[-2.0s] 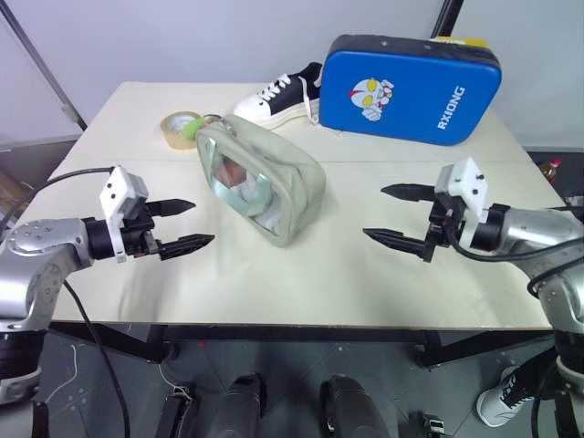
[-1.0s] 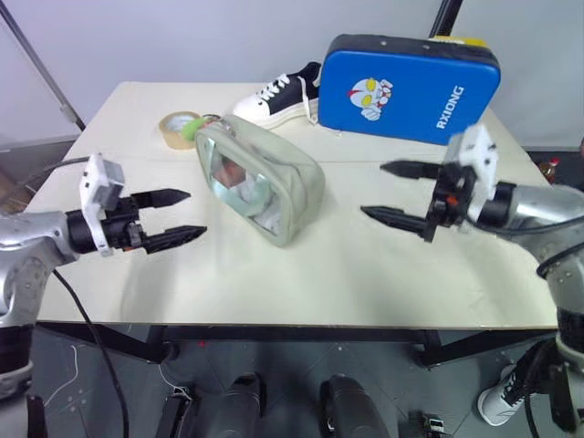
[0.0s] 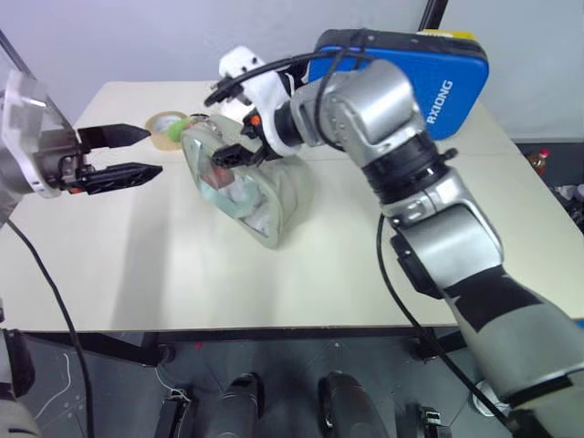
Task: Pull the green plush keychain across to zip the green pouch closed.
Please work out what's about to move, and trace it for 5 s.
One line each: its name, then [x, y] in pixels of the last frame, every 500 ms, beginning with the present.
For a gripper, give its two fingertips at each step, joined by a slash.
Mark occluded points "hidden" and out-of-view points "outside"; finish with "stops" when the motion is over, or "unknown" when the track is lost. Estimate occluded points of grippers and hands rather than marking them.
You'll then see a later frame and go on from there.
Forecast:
green pouch with clear window: [247, 181] [239, 183] [248, 193] [258, 198] [267, 203] stops
green plush keychain: [179, 130] [169, 130] [160, 179] [170, 183] [181, 186] [185, 188] [186, 188] [185, 190] [182, 172] [220, 164] hidden
left gripper: [151, 133]/[163, 169] [144, 140]/[158, 173] [160, 162]/[172, 196] [167, 165]/[178, 199] [175, 168]/[184, 202] [181, 169]/[190, 203] [181, 171]/[190, 203] [176, 188]/[192, 213] [181, 183]/[186, 189] [214, 171]/[224, 193] [195, 157]/[207, 193]
right gripper: [224, 125]/[211, 161] [219, 135]/[216, 169] [257, 161]/[255, 177] [278, 159]/[274, 187] [298, 158]/[293, 197] [332, 173]/[327, 214] [334, 187]/[328, 198] stops

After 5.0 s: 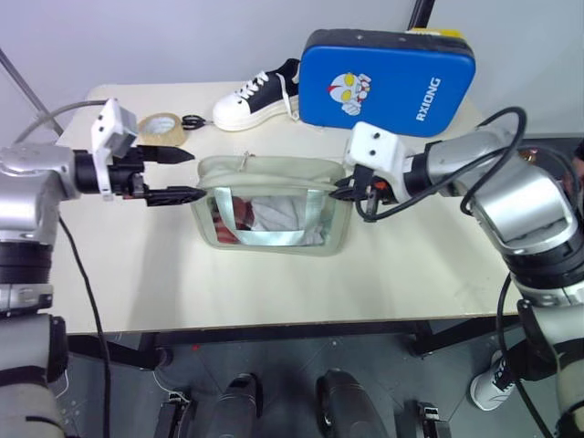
green pouch with clear window: [271, 205] [271, 205] [271, 205] [272, 206] [272, 207] [273, 208] [275, 210] [275, 217] [276, 224] [277, 227] [278, 218]
green plush keychain: hidden hidden hidden hidden hidden hidden hidden [259, 181] [257, 189] [244, 190] [245, 154]
left gripper: [195, 157]/[207, 193] [194, 171]/[204, 201] [197, 186]/[206, 203] [198, 186]/[209, 208] [200, 191]/[211, 206] [203, 196]/[210, 203] [203, 201]/[210, 207] [202, 216]/[209, 222] [204, 225]/[211, 233] [204, 225]/[211, 233] [205, 216]/[212, 224]
right gripper: [334, 183]/[328, 194] [334, 183]/[328, 194] [334, 185]/[328, 195] [334, 186]/[328, 196] [334, 187]/[328, 198] [325, 158]/[318, 182] [303, 100]/[295, 148] [283, 126]/[285, 168] [269, 160]/[285, 194] [257, 185]/[260, 192] [264, 143]/[265, 150]

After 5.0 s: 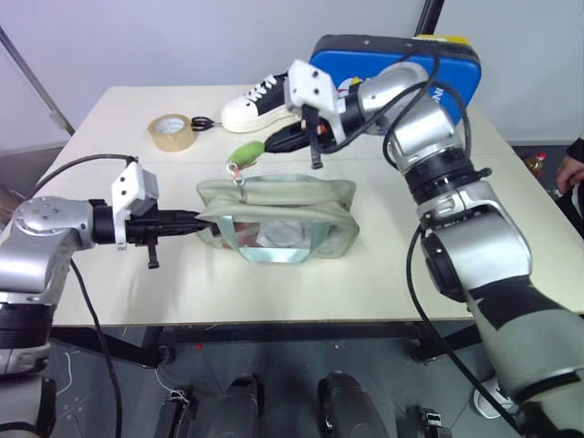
green pouch with clear window: [278, 218] [280, 216] [282, 213] [284, 211] [285, 211] [286, 211] [287, 211] [290, 210] [296, 211] [288, 203] [290, 203]
green plush keychain: [245, 154] [251, 155] [257, 161] [265, 167] [267, 167] [270, 166] [275, 163] [307, 145] [422, 207] [365, 224] [367, 227]
left gripper: [205, 216]/[212, 224] [208, 209]/[215, 216] [212, 202]/[219, 209] [215, 196]/[222, 203] [216, 196]/[223, 203] [217, 196]/[225, 203] [218, 196]/[226, 203] [219, 196]/[226, 203] [221, 199]/[229, 205] [217, 196]/[224, 203] [217, 193]/[233, 214]
right gripper: [264, 143]/[265, 150] [270, 145]/[271, 152] [278, 153]/[279, 159] [287, 162]/[288, 167] [283, 158]/[284, 174] [280, 154]/[280, 182] [286, 158]/[289, 175] [322, 143]/[322, 153] [436, 210]/[437, 216] [373, 224]/[369, 230] [399, 194]/[383, 235]

